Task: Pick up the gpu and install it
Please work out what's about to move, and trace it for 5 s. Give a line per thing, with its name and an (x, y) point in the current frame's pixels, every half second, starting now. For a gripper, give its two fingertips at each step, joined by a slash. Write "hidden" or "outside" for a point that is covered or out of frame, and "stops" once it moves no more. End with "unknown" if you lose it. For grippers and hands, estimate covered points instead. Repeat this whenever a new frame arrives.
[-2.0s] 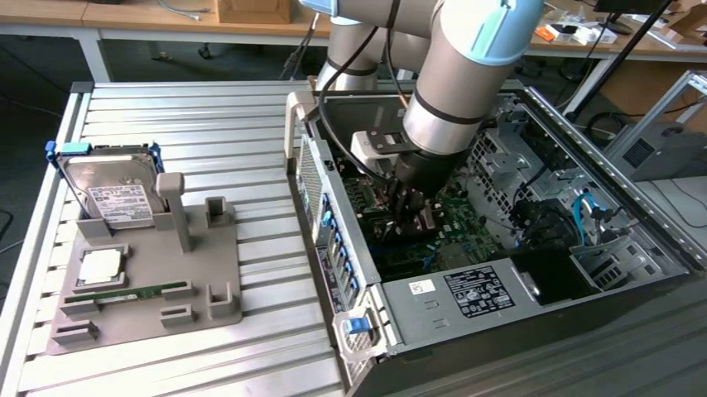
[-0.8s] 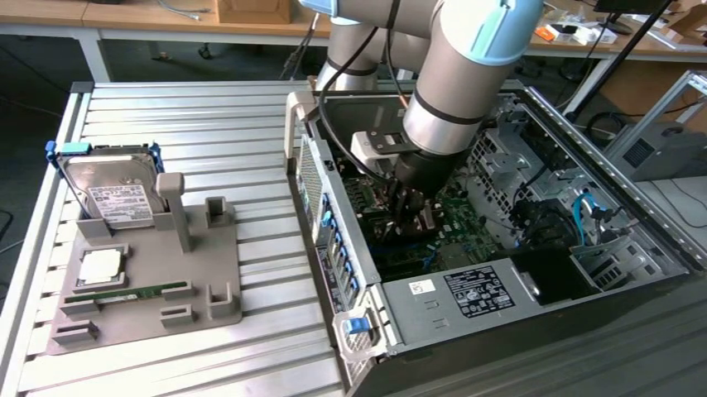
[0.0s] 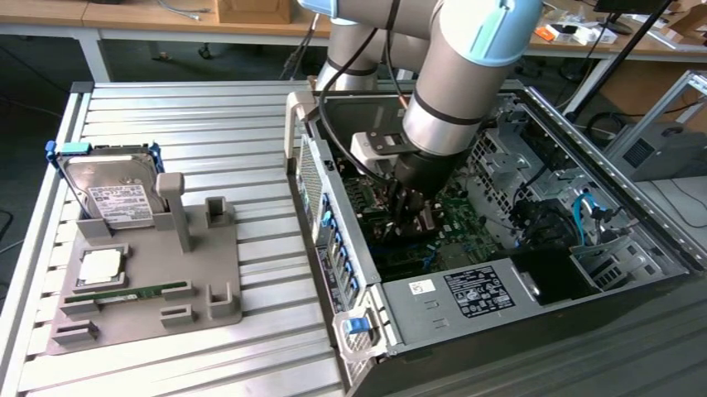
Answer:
robot gripper: (399, 232)/(398, 226) (399, 234)/(397, 224) (399, 235)/(396, 223) (400, 237)/(395, 221) (400, 239)/(394, 219) (401, 231)/(396, 211) (403, 223)/(398, 204) (404, 215)/(400, 198) (417, 211)/(414, 200) (430, 207)/(429, 202) (437, 207)/(436, 201)

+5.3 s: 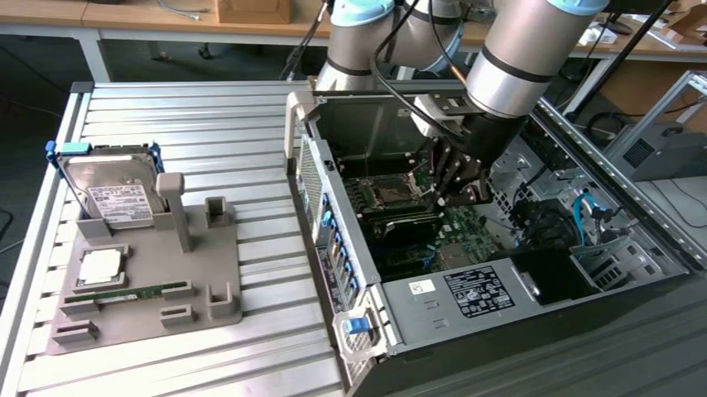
robot gripper: (441, 206)/(440, 201) (425, 207)/(424, 202) (409, 208)/(408, 203) (395, 211)/(394, 206) (391, 214)/(390, 208) (390, 216)/(389, 210) stops

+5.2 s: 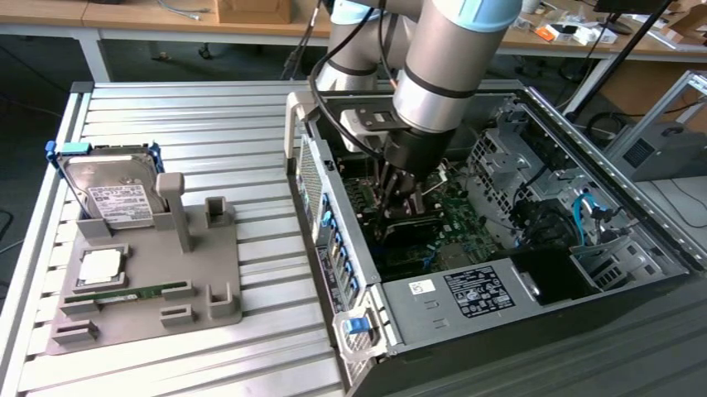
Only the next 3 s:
robot gripper: (388, 219)/(387, 214) (388, 220)/(387, 215) (388, 221)/(387, 216) (388, 222)/(387, 216) (393, 217)/(392, 211) (402, 214)/(401, 208) (417, 213)/(416, 207)

